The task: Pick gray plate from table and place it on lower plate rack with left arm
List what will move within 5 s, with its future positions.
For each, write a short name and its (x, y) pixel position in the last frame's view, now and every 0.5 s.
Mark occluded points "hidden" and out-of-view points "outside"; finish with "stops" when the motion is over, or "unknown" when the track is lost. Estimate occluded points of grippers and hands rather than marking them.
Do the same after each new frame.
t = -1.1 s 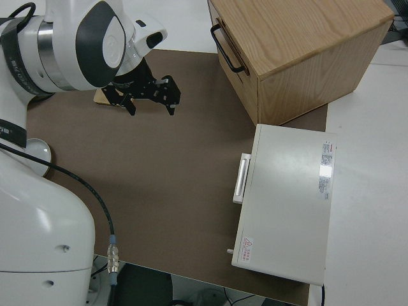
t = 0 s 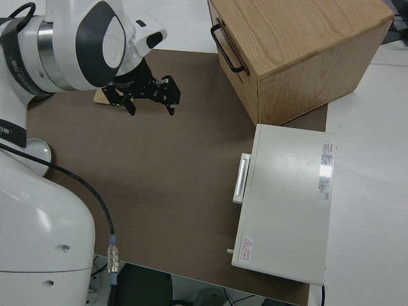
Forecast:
gray plate: (31, 159) (31, 159) (31, 159) (31, 159) (31, 159) (31, 159) (32, 159) (33, 157) (33, 154) (22, 142) hidden

